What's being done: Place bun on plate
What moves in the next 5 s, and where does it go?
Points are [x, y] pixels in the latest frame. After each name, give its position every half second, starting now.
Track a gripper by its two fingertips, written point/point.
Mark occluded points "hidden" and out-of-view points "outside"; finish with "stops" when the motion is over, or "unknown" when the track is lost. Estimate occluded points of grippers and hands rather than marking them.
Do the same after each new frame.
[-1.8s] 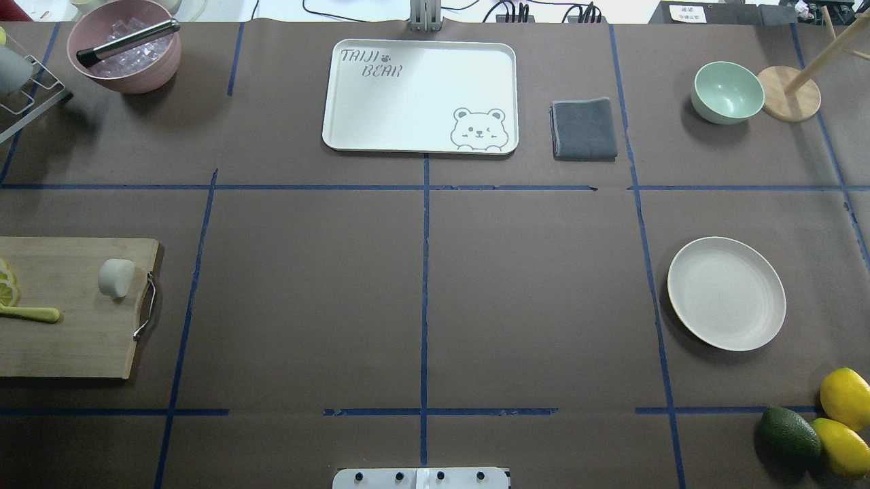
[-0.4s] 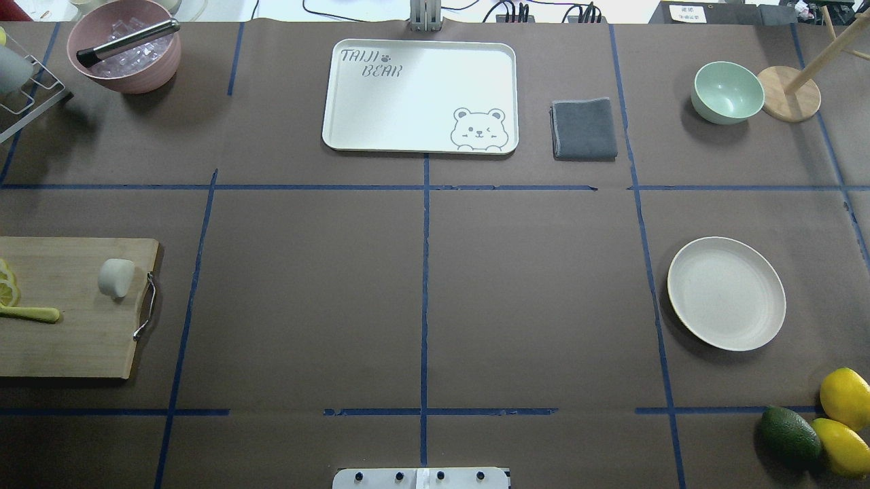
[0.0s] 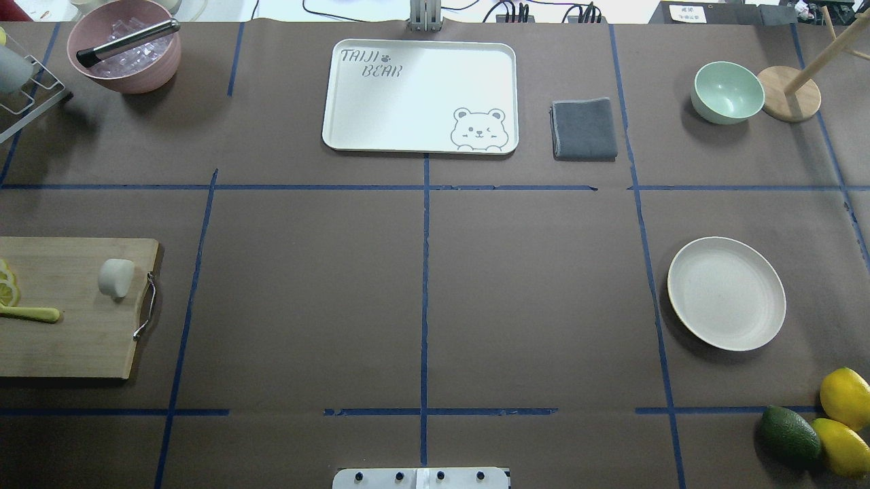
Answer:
white round plate: [726, 293] [726, 293] [726, 293] [726, 293] [726, 293] [726, 293] [722, 289] [701, 276] [607, 253] [503, 248] [445, 264]
robot's right gripper: outside [822, 229]/outside [765, 261]/[814, 266] [756, 273]/[804, 277] [754, 280]/[802, 284] [756, 286]/[797, 290] [767, 290]/[778, 290] [768, 283]/[771, 283] [672, 245]/[674, 246] [534, 259]/[536, 259] [488, 274]/[491, 274]

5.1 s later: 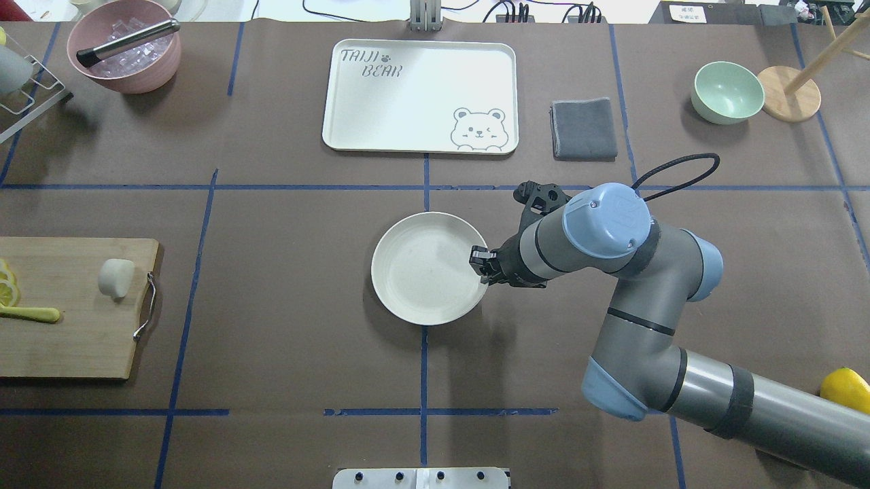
robot's left gripper: outside outside outside outside outside/[26, 224] [52, 257]/[106, 258] [81, 275]/[132, 277] [91, 276]/[137, 277] [101, 278]/[129, 279] [106, 278]/[124, 278] [115, 271]/[130, 271]
robot's right gripper: [485, 277]/[488, 277] [478, 284]/[482, 285] [468, 258]/[509, 271] [515, 220]/[569, 230] [602, 180]/[660, 181] [703, 167]/[760, 160] [739, 171]/[796, 162] stops

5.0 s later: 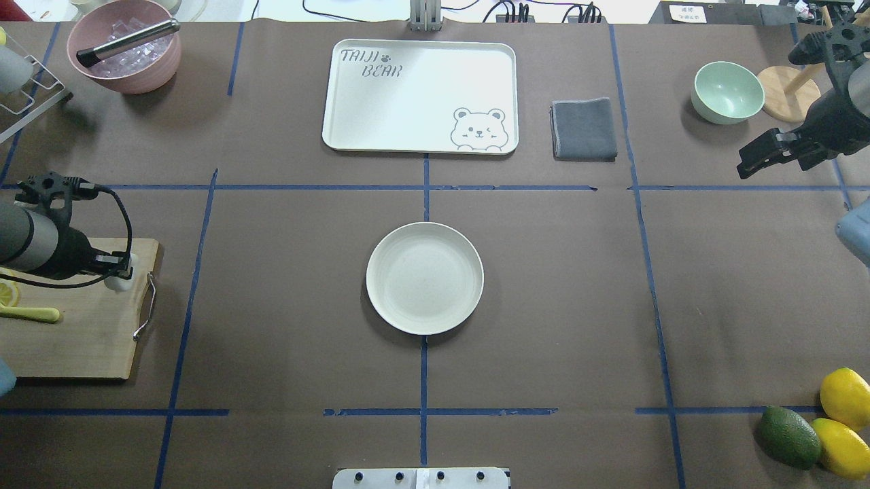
white bun: [121, 272] [210, 236] [352, 258] [397, 271] [424, 282] stops
robot's left gripper: [115, 271]/[129, 271] [203, 226]/[218, 226] [347, 256]/[362, 253] [414, 281]/[429, 277] [415, 284]/[431, 281] [411, 287]/[434, 282] [394, 278]/[445, 269] [324, 238]/[381, 230] [174, 179]/[237, 184] outside/[43, 141] outside
robot's right gripper: [742, 173]/[799, 165] [750, 175]/[807, 168] [757, 177]/[814, 171] [763, 177]/[821, 171] [801, 179]/[859, 172] [861, 174]/outside outside outside outside outside outside

